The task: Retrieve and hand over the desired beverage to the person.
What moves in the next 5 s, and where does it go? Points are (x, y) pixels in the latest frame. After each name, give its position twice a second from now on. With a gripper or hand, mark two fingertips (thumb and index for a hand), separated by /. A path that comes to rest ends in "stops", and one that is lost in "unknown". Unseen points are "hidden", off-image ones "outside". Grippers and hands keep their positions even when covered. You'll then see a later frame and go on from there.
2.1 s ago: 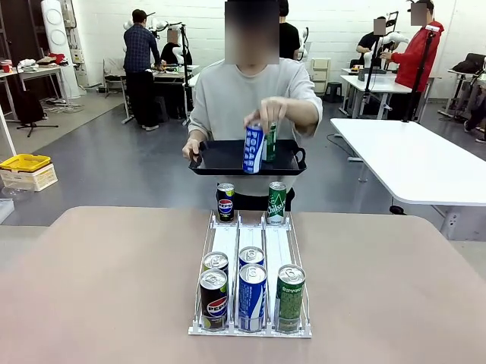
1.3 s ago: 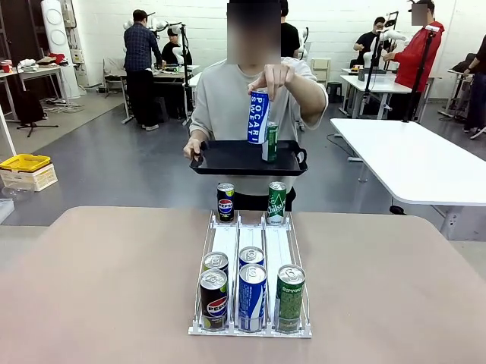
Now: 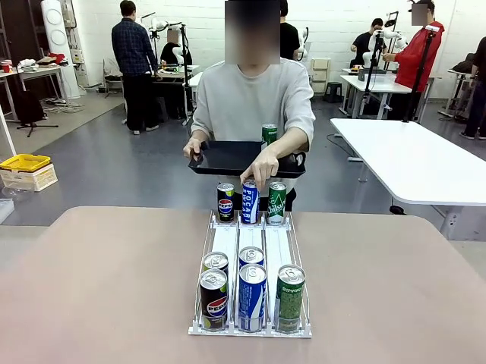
black tray: (247, 159) (246, 159) (245, 160) (245, 159) (246, 161) (250, 160) (254, 158) stops
hand on the right: (241, 181)/(259, 189) (241, 169)/(264, 183) (310, 150)/(308, 173) (295, 149)/(297, 163) (295, 149)/(298, 164) (298, 148)/(301, 163) (302, 145)/(305, 161) stops
robot's left gripper: outside outside outside (94, 136)/(80, 147) (220, 188)/(176, 193) (241, 213)/(196, 215) (239, 208)/(194, 210) (242, 213)/(198, 215) (273, 249)/(225, 252) (274, 264)/(227, 265) (281, 276)/(233, 275)

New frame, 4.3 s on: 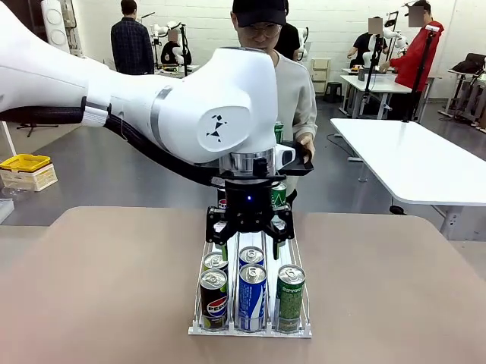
robot's left gripper: (274, 258)/(227, 259) (279, 272)/(231, 273) (280, 274)/(232, 274) (279, 274)/(232, 273) (276, 269)/(229, 270) (274, 278)/(227, 277) (275, 278)/(229, 277) (275, 280)/(229, 279) (274, 285)/(229, 283) (269, 284)/(237, 283) (267, 283)/(238, 282)

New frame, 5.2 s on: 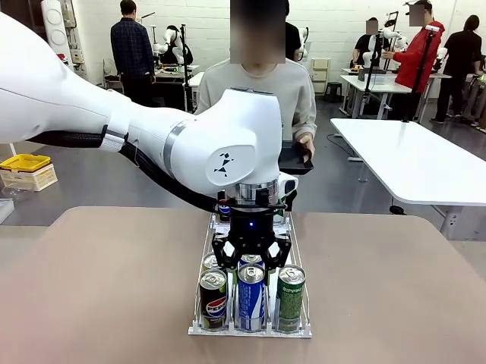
blue Pocari Sweat can: (251, 297) (236, 255) (228, 196) (228, 169) (230, 167) (230, 167) (230, 167) (224, 164) (218, 161) (213, 159) (214, 164)
blue Pocari Sweat can: (251, 278) (250, 291) (250, 298) stops
black tray: (256, 157) (255, 156) (255, 155) (253, 152) (254, 157) (255, 169) (257, 180) (256, 184) (256, 188) (256, 192) (256, 193)
green Chilsung cider can: (276, 142) (275, 140) (275, 139) (274, 136) (277, 140) (282, 150) (286, 158) (286, 162) (286, 166) (286, 169) (287, 170)
hand on the left: outside (202, 146)/(197, 156) (201, 145)/(197, 156) (199, 142)/(195, 153) (193, 146)/(191, 158) (186, 156)/(186, 170) (179, 165)/(182, 180) (177, 169)/(181, 184) (176, 173)/(179, 188) stops
hand on the right: (302, 143)/(306, 159) (302, 141)/(306, 158) (302, 140)/(307, 157) (301, 136)/(306, 154) (306, 141)/(312, 160) (315, 152)/(321, 173) (322, 161)/(328, 184) (323, 165)/(330, 188) (325, 169)/(331, 192) (326, 172)/(332, 195) (326, 174)/(332, 197)
robot's left gripper: (266, 284)/(237, 283) (255, 245)/(221, 242) (245, 165)/(209, 164) (243, 143)/(211, 143) (248, 145)/(215, 145) (247, 144)/(214, 144) (247, 144)/(214, 144) (247, 144)/(214, 144) (239, 137)/(209, 138) (224, 142)/(199, 144) (225, 147)/(200, 149)

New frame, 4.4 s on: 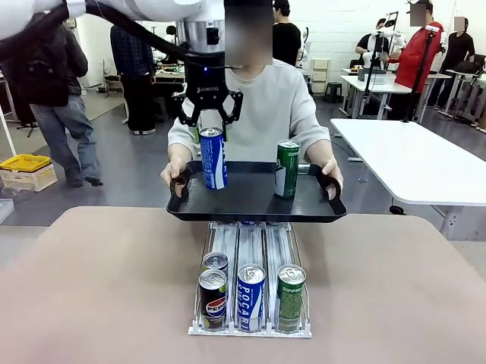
blue Pocari Sweat can: (213, 158) (214, 163) (214, 168) (214, 175) (215, 178) (215, 172) (219, 149) (226, 130) (266, 130) (306, 130) (354, 131)
black tray: (256, 192) (256, 193) (257, 193) (256, 194) (256, 196) (256, 190) (257, 165) (260, 146) (291, 144) (322, 142) (351, 140)
green Chilsung cider can: (286, 169) (287, 170) (288, 171) (288, 172) (287, 174) (286, 168) (286, 146) (283, 127) (312, 125) (340, 123) (362, 121)
hand on the left: (175, 177)/(178, 192) (175, 176)/(179, 192) (176, 175)/(180, 192) (176, 178)/(180, 193) (177, 180)/(181, 196) (177, 174)/(181, 189) (184, 151)/(187, 165) (198, 134)/(195, 146) (236, 137)/(237, 149) (274, 140)/(278, 153) (332, 147)/(336, 155)
hand on the right: (326, 171)/(332, 195) (326, 173)/(332, 196) (327, 175)/(333, 198) (325, 175)/(332, 199) (323, 177)/(331, 200) (323, 171)/(330, 195) (320, 148)/(327, 168) (314, 131)/(319, 148) (333, 128)/(341, 143) (353, 125)/(363, 138) (361, 120)/(366, 127)
robot's left gripper: (225, 139)/(200, 141) (225, 147)/(200, 148) (225, 149)/(200, 151) (225, 156)/(201, 157) (230, 152)/(196, 153) (232, 150)/(194, 151) (223, 143)/(180, 141) (172, 178)/(131, 172) (165, 184)/(125, 178) (166, 181)/(126, 176) (98, 94)/(74, 107)

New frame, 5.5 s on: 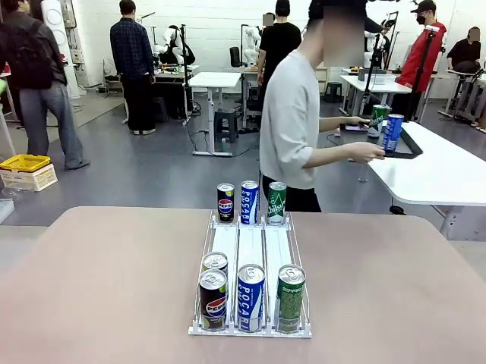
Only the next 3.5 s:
blue Pocari Sweat can: (392, 133) (428, 149) (443, 162) stops
black tray: (380, 139) (411, 155) (424, 168) stops
green Chilsung cider can: (377, 121) (399, 136) (414, 148) stops
hand on the left: (384, 152)/(384, 158) (431, 168)/(436, 175) (446, 180)/(455, 188) stops
hand on the right: (367, 121)/(367, 126) (384, 136)/(386, 141) (399, 146)/(396, 151) stops
robot's left gripper: (0, 93)/outside outside stops

